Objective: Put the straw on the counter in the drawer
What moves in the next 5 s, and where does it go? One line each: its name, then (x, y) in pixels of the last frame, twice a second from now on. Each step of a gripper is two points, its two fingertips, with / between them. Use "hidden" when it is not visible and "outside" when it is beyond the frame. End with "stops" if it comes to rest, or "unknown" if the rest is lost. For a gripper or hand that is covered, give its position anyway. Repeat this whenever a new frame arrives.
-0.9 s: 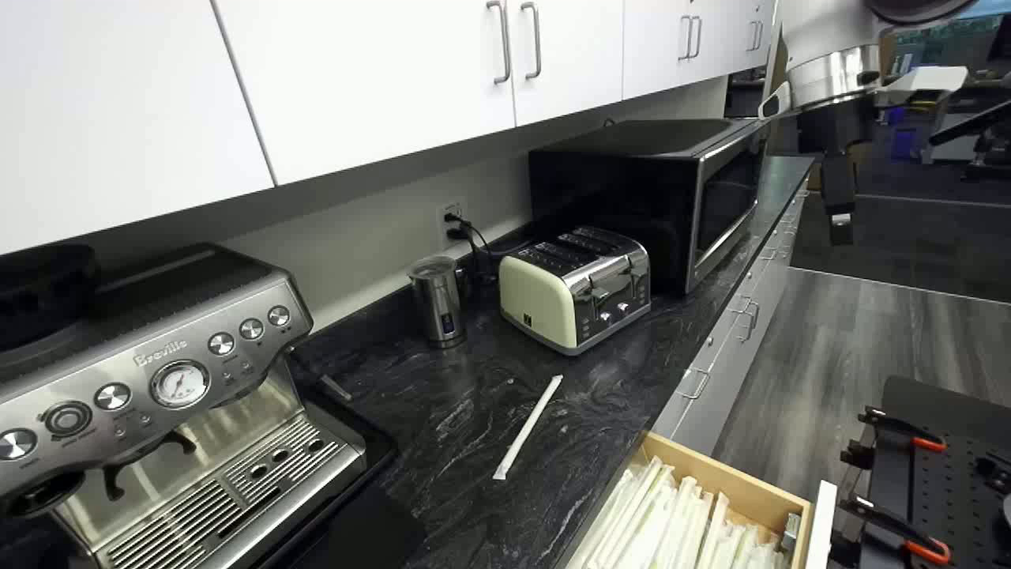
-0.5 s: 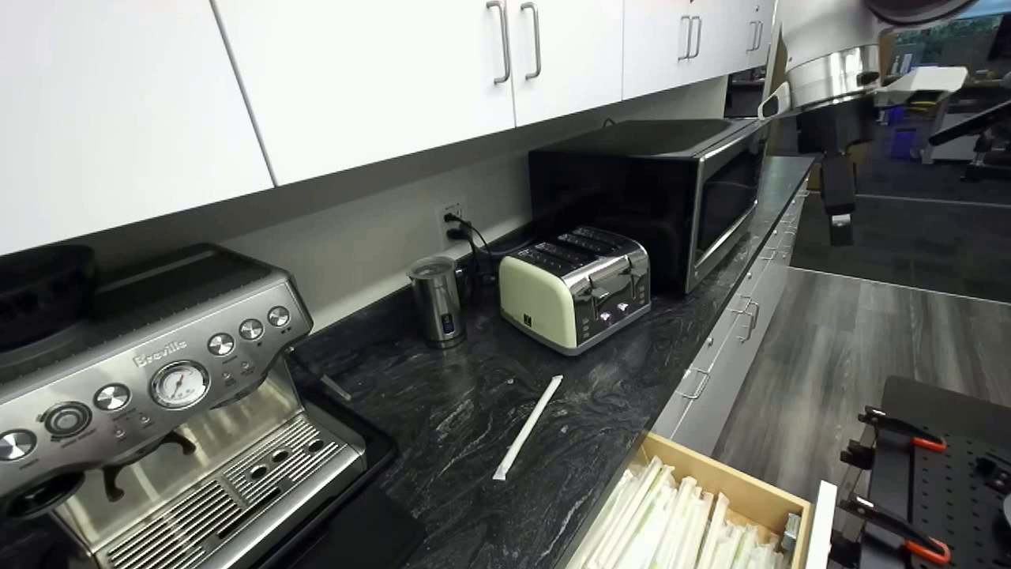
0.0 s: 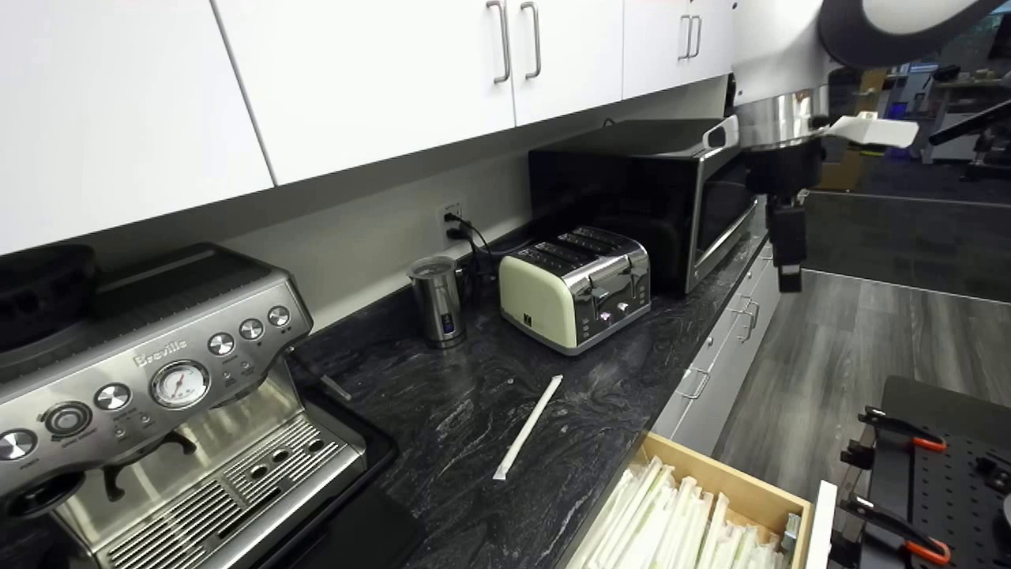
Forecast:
white paper-wrapped straw: (529, 427) (529, 427) (529, 427) (529, 427) (529, 427) (529, 427) (529, 427) (529, 427) (540, 429) (560, 433) (599, 446)
gripper: (781, 267)/(788, 290) (673, 313)/(695, 353) (670, 314)/(691, 354) (605, 314)/(639, 353) (530, 328)/(573, 353) (524, 363)/(572, 378) (528, 375)/(574, 390) (517, 397)/(560, 416) (527, 413)/(548, 423) (536, 418)/(538, 419) (603, 437)/(604, 437)

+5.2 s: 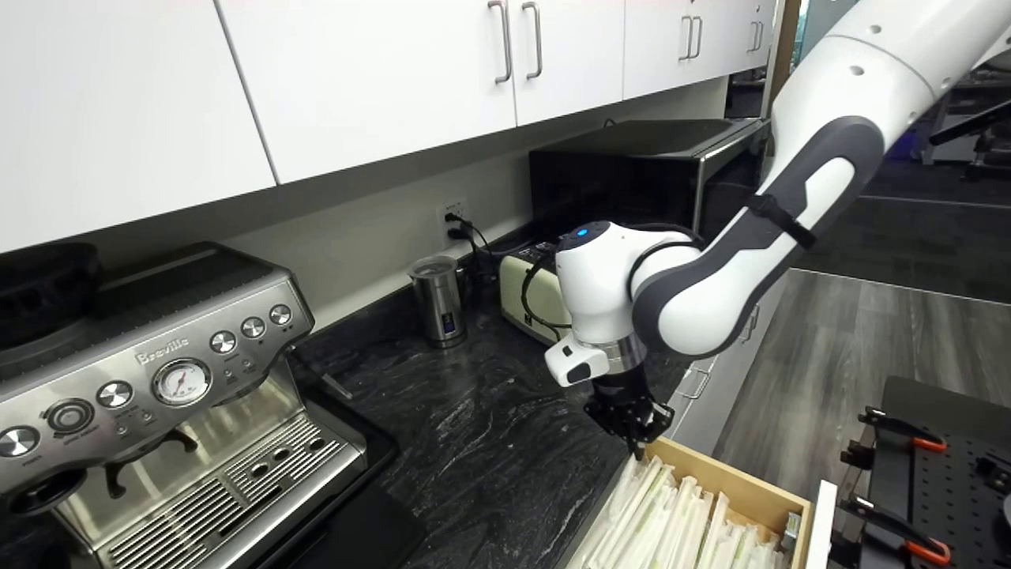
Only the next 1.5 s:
white paper-wrapped straw: (635, 462) (705, 503) (736, 527) (723, 539)
gripper: (635, 454)/(636, 454) (709, 498)/(710, 498) (734, 509)/(768, 516) (711, 489)/(790, 506)

